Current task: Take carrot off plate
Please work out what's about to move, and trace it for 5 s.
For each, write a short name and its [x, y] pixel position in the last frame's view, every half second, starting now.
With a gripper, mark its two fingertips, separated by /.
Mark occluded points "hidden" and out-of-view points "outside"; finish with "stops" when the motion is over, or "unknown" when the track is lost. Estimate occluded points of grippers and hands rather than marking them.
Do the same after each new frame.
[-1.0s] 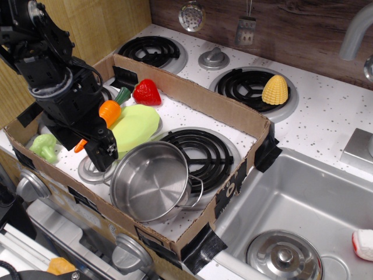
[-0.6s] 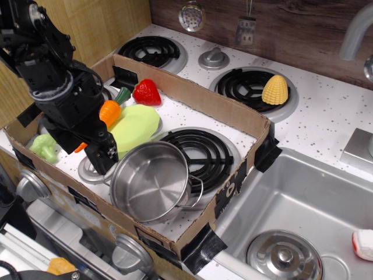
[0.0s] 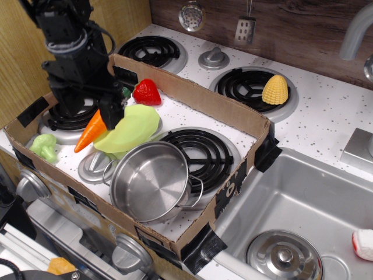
orange toy carrot: [101, 120] [101, 120] [101, 120] [101, 118] [101, 110] [110, 91] [153, 75] [178, 88] [202, 96] [209, 112] [205, 117]
black robot gripper: [73, 113]/[112, 128] [81, 106]/[116, 119] [90, 113]/[119, 123] [93, 114]/[117, 123] [94, 106]/[117, 115] [102, 89]/[127, 96] [136, 80]/[167, 76] [162, 96]/[184, 82] [186, 106]/[205, 90] [188, 120]/[210, 102] [183, 125]/[212, 104]

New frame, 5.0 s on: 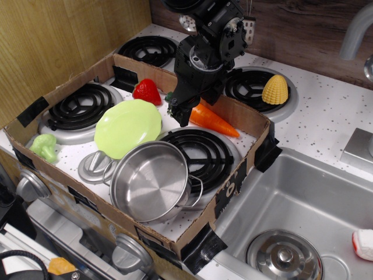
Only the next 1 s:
black robot gripper: [183, 125]/[212, 104] [179, 119]/[211, 100] [187, 121]/[221, 103]

